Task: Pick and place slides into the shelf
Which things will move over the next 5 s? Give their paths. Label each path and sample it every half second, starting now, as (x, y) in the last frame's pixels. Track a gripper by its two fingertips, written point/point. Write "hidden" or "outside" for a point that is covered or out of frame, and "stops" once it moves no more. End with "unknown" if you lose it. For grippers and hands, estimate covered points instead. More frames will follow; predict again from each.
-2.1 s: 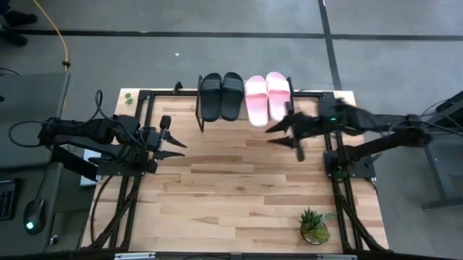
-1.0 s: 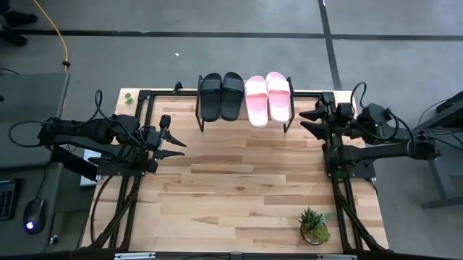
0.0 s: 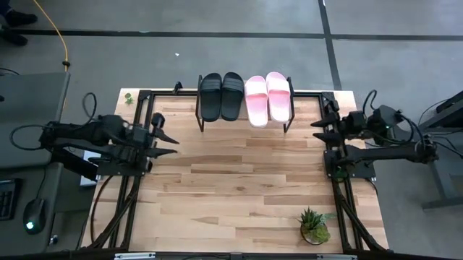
robot's left gripper: (181, 145)/(179, 151) (175, 144)/(173, 150) (175, 149)/(173, 155) (173, 154)/(171, 160) (174, 156)/(171, 161) (175, 156)/(172, 162) (176, 157)/(173, 162) (176, 157)/(174, 162) stops
robot's right gripper: (311, 134)/(309, 126) (322, 133)/(320, 126) (319, 136)/(317, 128) (316, 139)/(314, 132) (312, 141)/(309, 134) (308, 143)/(306, 136) (308, 148)/(305, 141) (305, 148)/(303, 142) (303, 150)/(301, 143) (303, 149)/(301, 142) (295, 153)/(294, 147)

